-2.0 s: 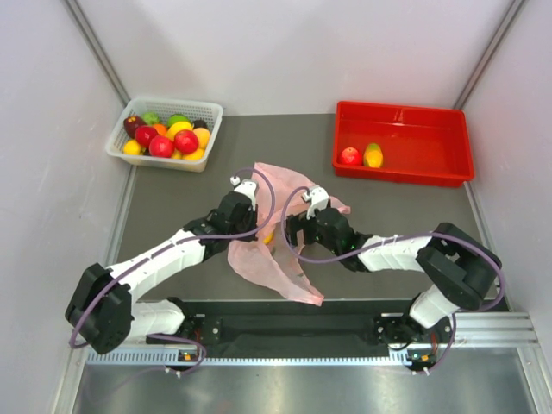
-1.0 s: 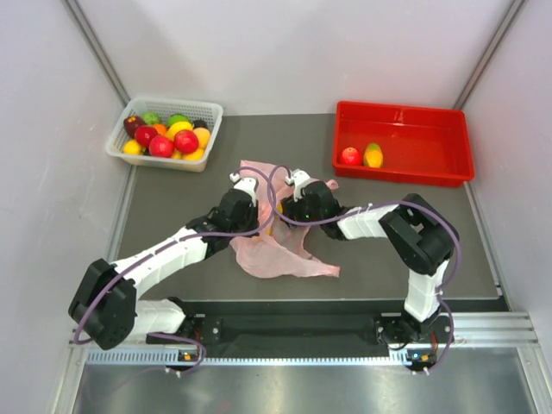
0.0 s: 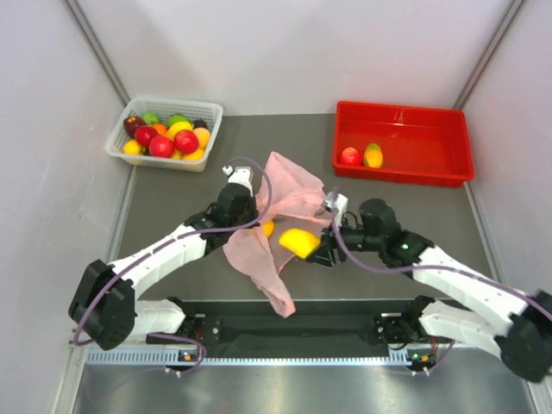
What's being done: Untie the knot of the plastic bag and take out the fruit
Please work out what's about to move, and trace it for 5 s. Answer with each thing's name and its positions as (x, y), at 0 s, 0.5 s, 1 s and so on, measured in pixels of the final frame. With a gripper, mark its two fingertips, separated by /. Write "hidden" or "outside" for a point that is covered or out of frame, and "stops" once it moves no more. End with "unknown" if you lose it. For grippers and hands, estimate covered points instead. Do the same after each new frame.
pink plastic bag: (276, 223) (287, 218) (295, 213) (283, 207) (266, 204) (253, 205) (251, 213) (259, 222) (262, 226) stops
long yellow mango: (301, 243) (313, 226) (322, 213) (317, 224) (298, 255) (287, 293) (314, 255) (362, 166) hidden (393, 156) (393, 153)
yellow lemon: (265, 229) (270, 226) (273, 224) (262, 224) (252, 219) (248, 223) (248, 239) (250, 236) (254, 240) stops
robot's left gripper: (256, 213)/(256, 213) (260, 206)/(260, 206) (258, 201)/(258, 201) (237, 201)/(237, 201) (229, 191)/(229, 191) (214, 177)/(214, 177) (218, 194)/(218, 194) (238, 204)/(238, 204) (243, 206)/(243, 206) stops
robot's right gripper: (307, 256)/(314, 246) (315, 237)/(321, 225) (331, 220)/(339, 212) (323, 239)/(327, 232) (302, 267)/(306, 260) (298, 315)/(300, 305) (306, 276)/(309, 261) (372, 162)/(388, 165) (388, 148)/(402, 152) (381, 147)/(407, 153) (328, 192)/(354, 182)

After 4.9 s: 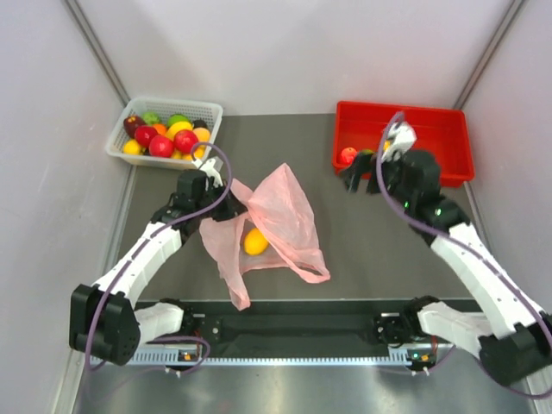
yellow lemon: (256, 241) (256, 241) (255, 242) hidden hidden hidden (264, 261) (281, 277) (332, 198) hidden (430, 164)
robot's right gripper: (341, 172)/(370, 168) (273, 281)/(285, 260) (245, 261)/(272, 248) (244, 247)/(274, 243) (243, 241)/(271, 238) (248, 242)/(267, 238) (256, 270)/(271, 258) (280, 288)/(287, 269) (334, 193)/(354, 187) (395, 134)/(415, 141) (421, 162)/(437, 171)

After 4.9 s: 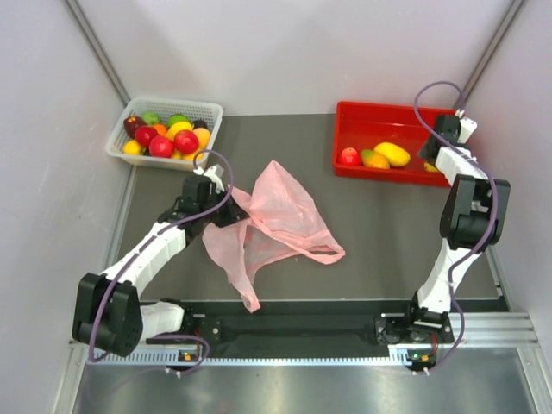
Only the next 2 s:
pink plastic bag: (267, 227) (268, 223) (273, 226) (278, 228) (280, 229)
long yellow mango: (392, 154) (380, 149) stops
yellow lemon: (432, 164) (418, 166) stops
robot's left gripper: (247, 215)/(247, 215) (248, 211)/(248, 211) (249, 208)/(249, 208) (245, 206)/(263, 201) (241, 204)/(258, 205)
robot's right gripper: (428, 159)/(445, 168) (407, 159)/(431, 171) (422, 141)/(449, 158) (379, 193)/(404, 191) (368, 230)/(388, 221)

